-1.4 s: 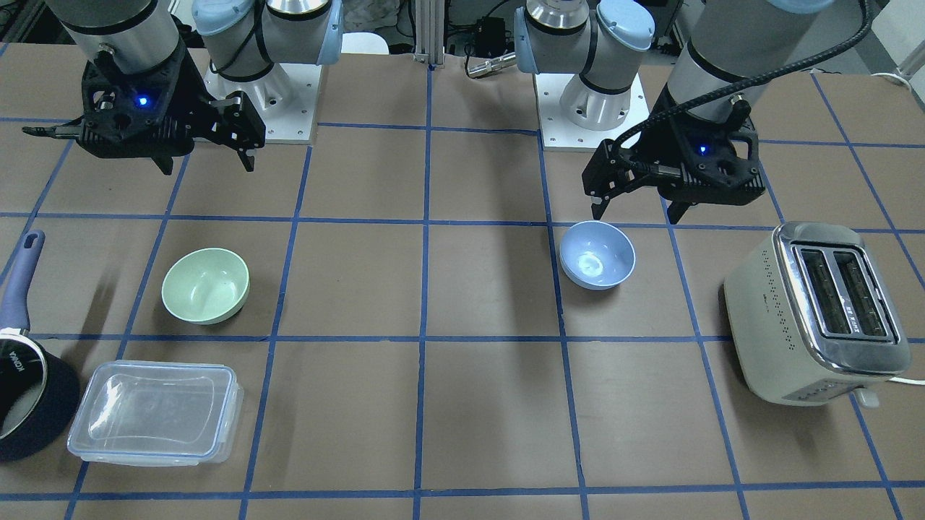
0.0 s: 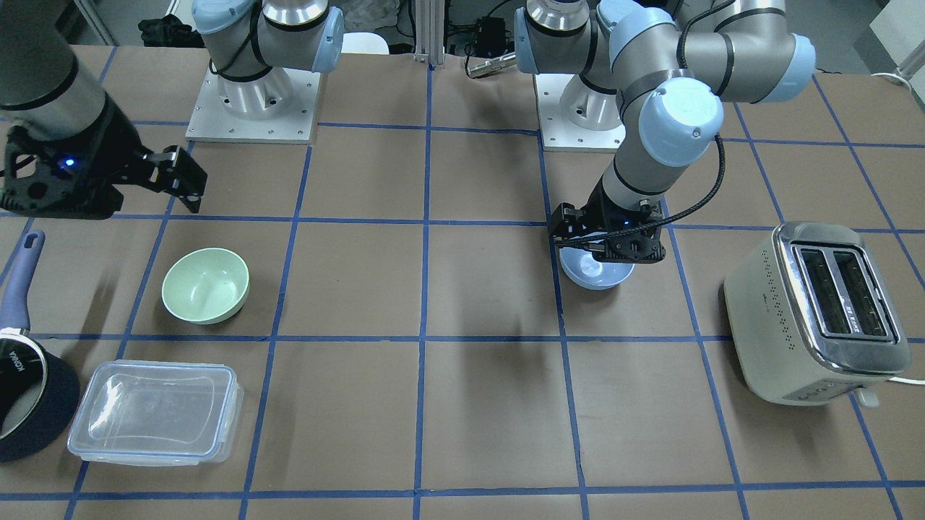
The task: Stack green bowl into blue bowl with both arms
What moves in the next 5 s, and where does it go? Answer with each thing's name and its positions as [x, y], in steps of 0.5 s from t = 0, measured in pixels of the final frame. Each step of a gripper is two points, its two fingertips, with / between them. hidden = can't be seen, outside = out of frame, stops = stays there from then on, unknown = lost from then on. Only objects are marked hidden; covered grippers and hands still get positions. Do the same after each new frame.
green bowl: [205, 285] [205, 285] [205, 285] [205, 285] [201, 290] [186, 292] [194, 296] [206, 301] [282, 301] [361, 299] [418, 300]
blue bowl: [597, 256] [594, 261] [591, 267] [574, 275] [477, 298] [431, 314] [424, 317] stops
robot's left gripper: [615, 245]/[562, 244] [593, 248]/[546, 248] [581, 257]/[553, 257] [543, 273]/[541, 273] [438, 299]/[436, 300] [386, 322]/[383, 323] [397, 318]/[388, 319] [462, 325]/[413, 327] [616, 266]/[549, 262] [678, 204]/[607, 199] [686, 220]/[614, 217]
robot's right gripper: [197, 208]/[126, 206] [145, 269]/[84, 265] [171, 287]/[118, 284] [193, 290]/[147, 287] [176, 291]/[169, 291] [158, 291]/[156, 291] [136, 294]/[133, 294] [170, 303]/[167, 303] [274, 300]/[272, 300] [367, 288]/[364, 289] [381, 304]/[378, 304]

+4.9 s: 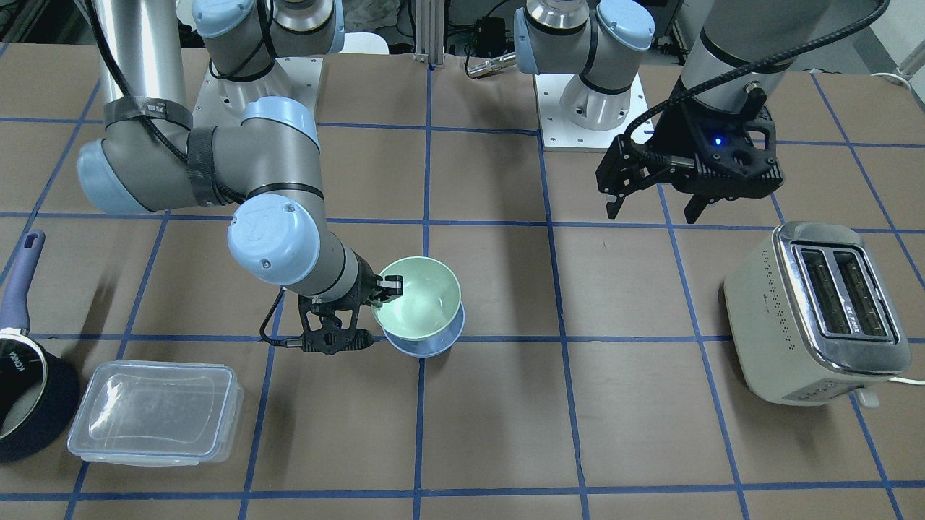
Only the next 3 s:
robot's left gripper: [684, 219]/[613, 215] [688, 213]/[616, 210] [677, 206]/[607, 202] [679, 207]/[609, 203] [682, 200]/[612, 197] stops
robot's right gripper: [379, 299]/[377, 300] [387, 305]/[384, 306] [393, 306]/[366, 308] [318, 282]/[260, 278] [251, 208]/[185, 198] [233, 174]/[164, 161] [237, 171]/[167, 160]

